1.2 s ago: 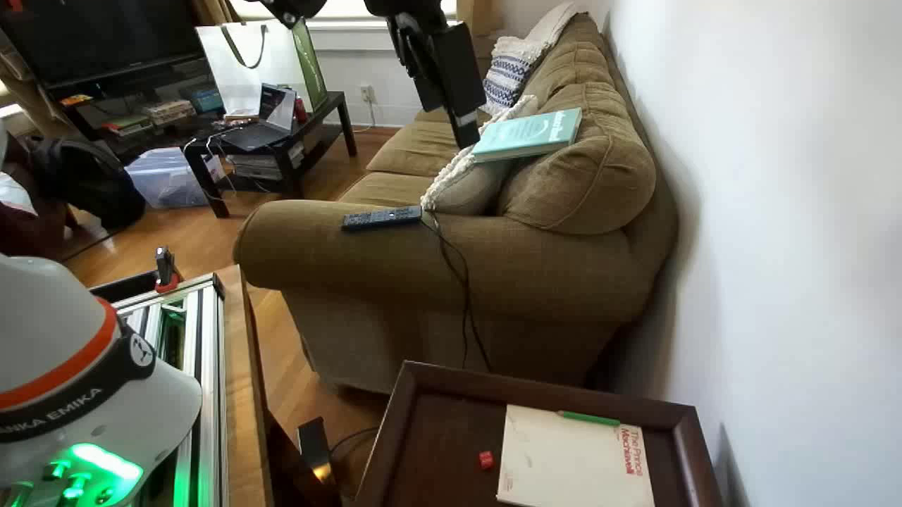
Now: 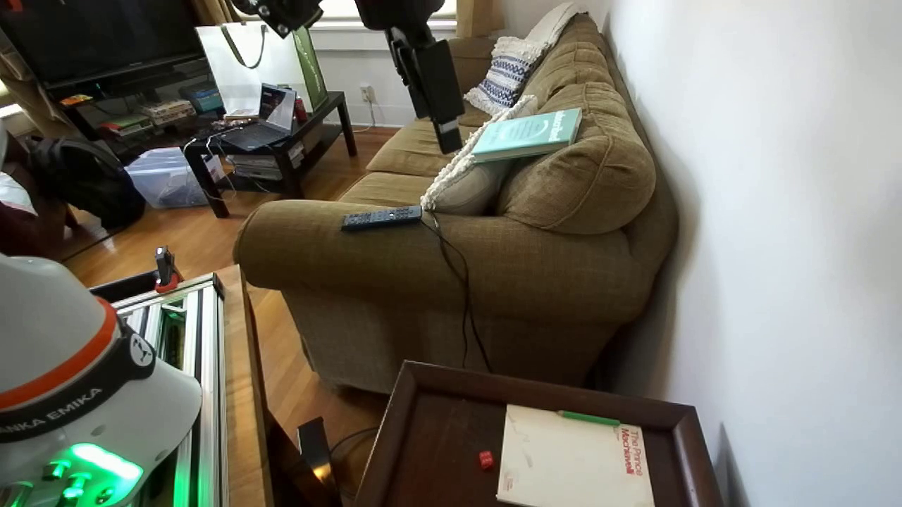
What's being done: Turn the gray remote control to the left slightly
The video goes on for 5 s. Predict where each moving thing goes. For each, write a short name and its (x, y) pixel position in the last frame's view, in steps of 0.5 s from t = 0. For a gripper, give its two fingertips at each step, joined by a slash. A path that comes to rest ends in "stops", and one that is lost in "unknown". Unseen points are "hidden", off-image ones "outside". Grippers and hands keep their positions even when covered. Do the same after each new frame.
gripper: (453, 151)/(428, 119) (394, 185)/(392, 155) (381, 182)/(385, 151) (372, 187)/(378, 158) (374, 186)/(379, 157) (365, 195)/(371, 171) (362, 204)/(370, 183) (372, 212)/(380, 191) (389, 216)/(398, 194) (393, 230)/(403, 208) (384, 233)/(395, 214)

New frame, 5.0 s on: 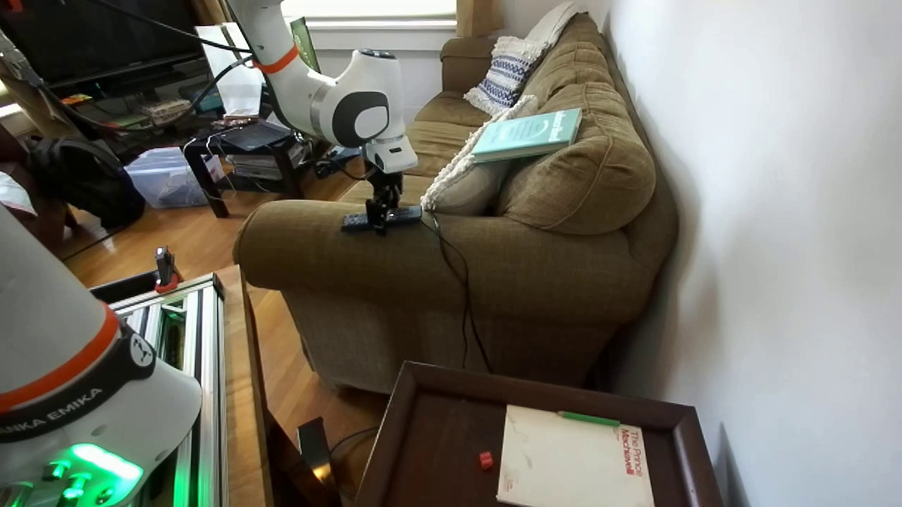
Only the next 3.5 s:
gripper: (384, 233)/(395, 214) (383, 225)/(394, 211) (390, 222)/(403, 209) (381, 219)/(398, 196) (372, 190)/(382, 167) (379, 163)/(382, 142) (386, 150)/(383, 131) (386, 132)/(371, 116)

